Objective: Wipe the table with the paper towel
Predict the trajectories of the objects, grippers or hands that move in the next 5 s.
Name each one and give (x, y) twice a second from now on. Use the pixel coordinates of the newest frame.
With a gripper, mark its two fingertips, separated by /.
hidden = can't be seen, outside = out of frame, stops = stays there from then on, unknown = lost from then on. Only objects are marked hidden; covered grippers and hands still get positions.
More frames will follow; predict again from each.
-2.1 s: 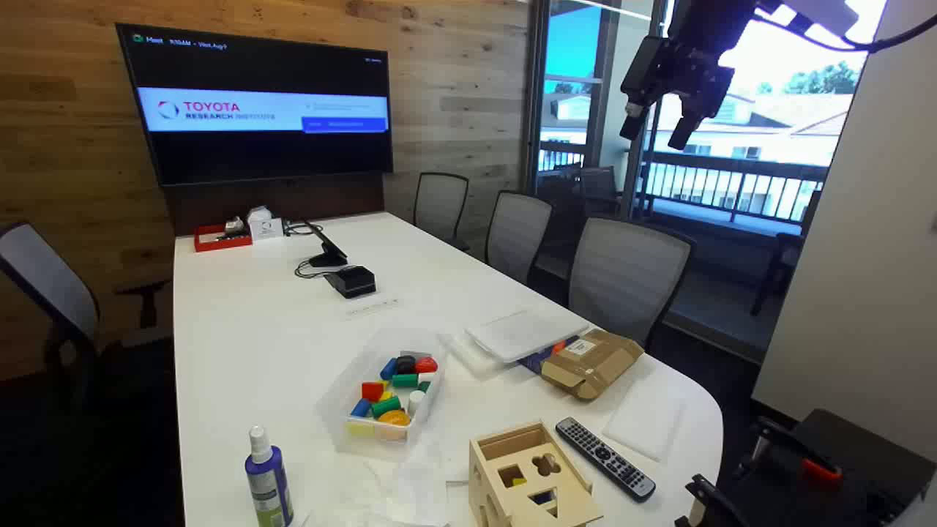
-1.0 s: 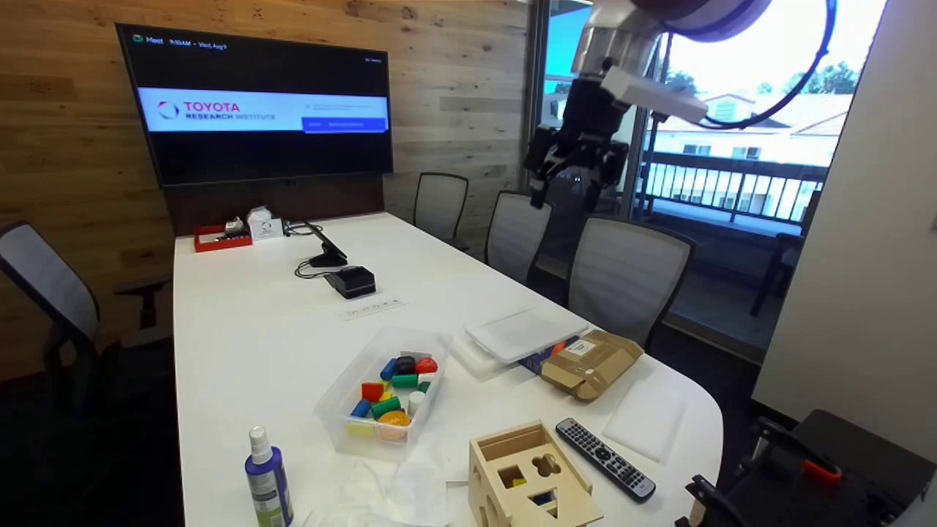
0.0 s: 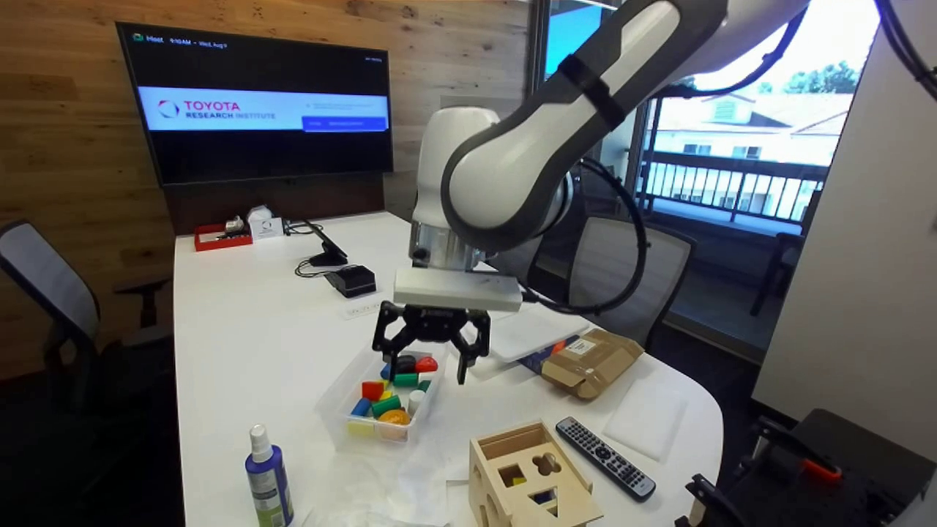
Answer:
white paper towel: (382, 502) (382, 502) (382, 502) (382, 502) (382, 502) (377, 503) (372, 503) (364, 485) (367, 428) (410, 369) (484, 362)
gripper: (455, 379)/(393, 377) (438, 437)/(381, 429) (422, 468)/(367, 460) (407, 510)/(352, 503) (401, 520)/(350, 513) (392, 522)/(355, 517) (374, 507)/(366, 506) (363, 477)/(360, 477) (362, 413)/(360, 413) (414, 343)/(411, 343) (488, 353)/(486, 353)

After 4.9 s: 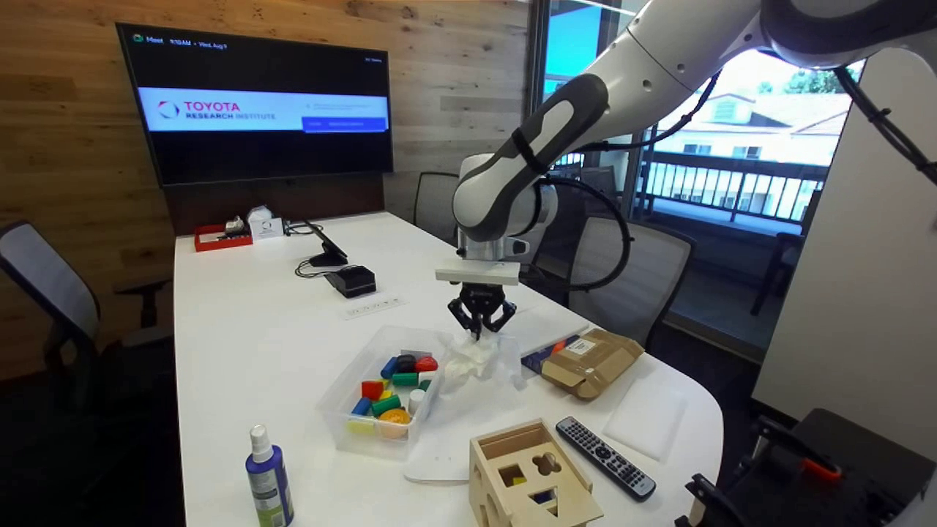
white paper towel: (480, 359) (502, 381) (507, 396) (485, 391) (468, 395) (471, 399) (495, 407) (526, 399) (509, 391) (471, 402) (470, 429)
gripper: (481, 350)/(479, 349) (511, 371)/(509, 371) (510, 391)/(508, 391) (480, 382)/(478, 382) (457, 394)/(456, 393) (467, 398)/(465, 398) (491, 404)/(489, 404) (522, 397)/(521, 396) (502, 383)/(501, 382) (464, 395)/(462, 395) (470, 428)/(468, 428)

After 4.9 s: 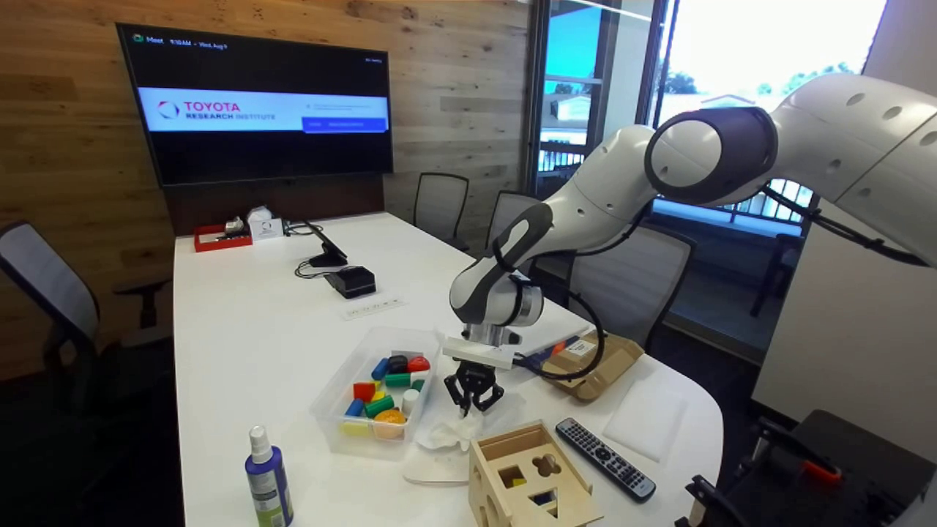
white paper towel: (468, 427) (481, 440) (508, 433) (520, 428) (523, 417) (502, 403) (475, 396) (463, 406) (470, 428) (491, 431) (513, 416)
gripper: (468, 425)/(466, 425) (487, 440)/(485, 440) (511, 438)/(509, 438) (523, 433)/(521, 432) (521, 415)/(520, 415) (500, 396)/(499, 395) (466, 392)/(465, 391) (456, 407)/(454, 406) (465, 430)/(463, 429) (494, 437)/(492, 436) (518, 415)/(516, 415)

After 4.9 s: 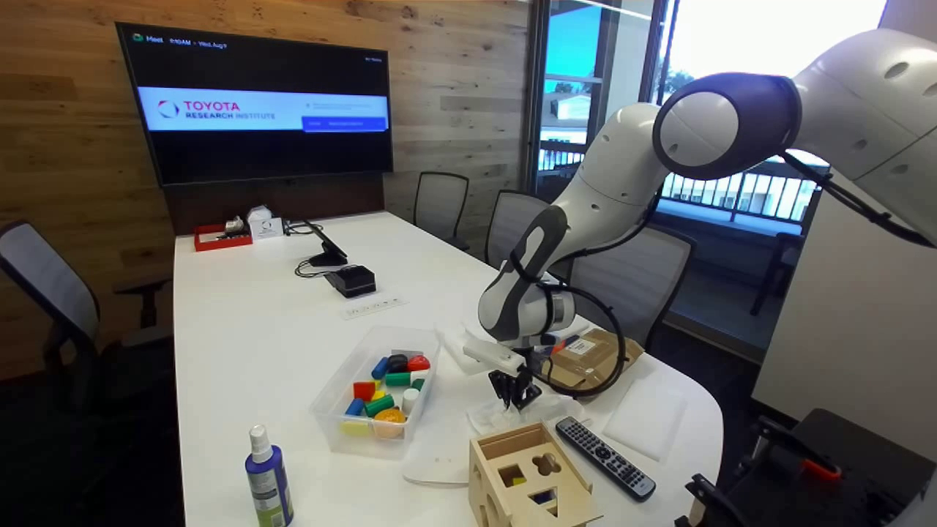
white paper towel: (515, 419) (505, 409) (494, 400) (487, 396) (484, 395) (481, 379) (455, 359) (409, 377) (377, 429) (358, 472) (361, 480)
gripper: (513, 420)/(512, 420) (521, 405)/(519, 404) (496, 391)/(495, 390) (478, 393)/(476, 393) (483, 398)/(482, 398) (478, 384)/(476, 383) (450, 356)/(448, 356) (413, 365)/(411, 366) (390, 416)/(388, 417) (370, 457)/(368, 459) (379, 465)/(378, 466)

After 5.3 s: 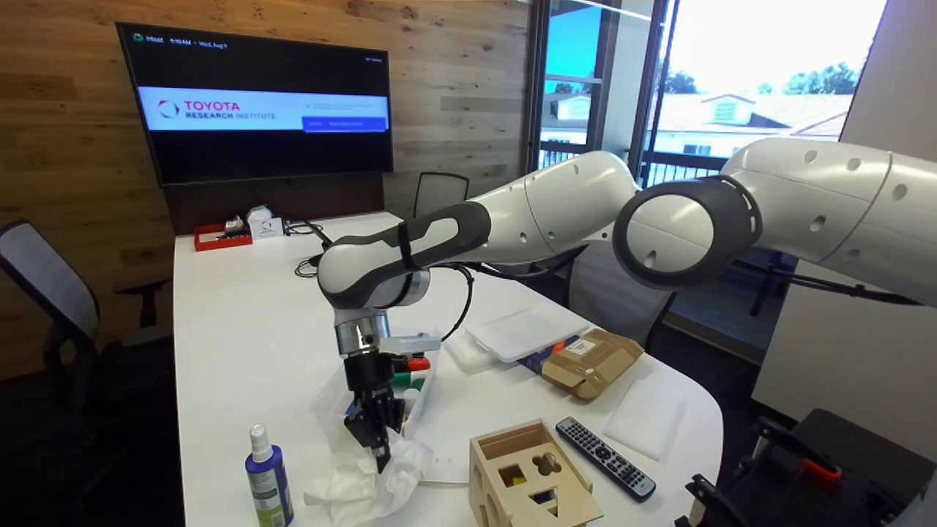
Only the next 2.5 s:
white paper towel: (367, 483) (370, 493) (372, 502) (377, 509) stops
gripper: (387, 471)/(385, 472) (386, 483)/(385, 484) (385, 495)/(384, 496) (390, 489)/(384, 496) (385, 453)/(372, 470) (369, 375)/(343, 389)

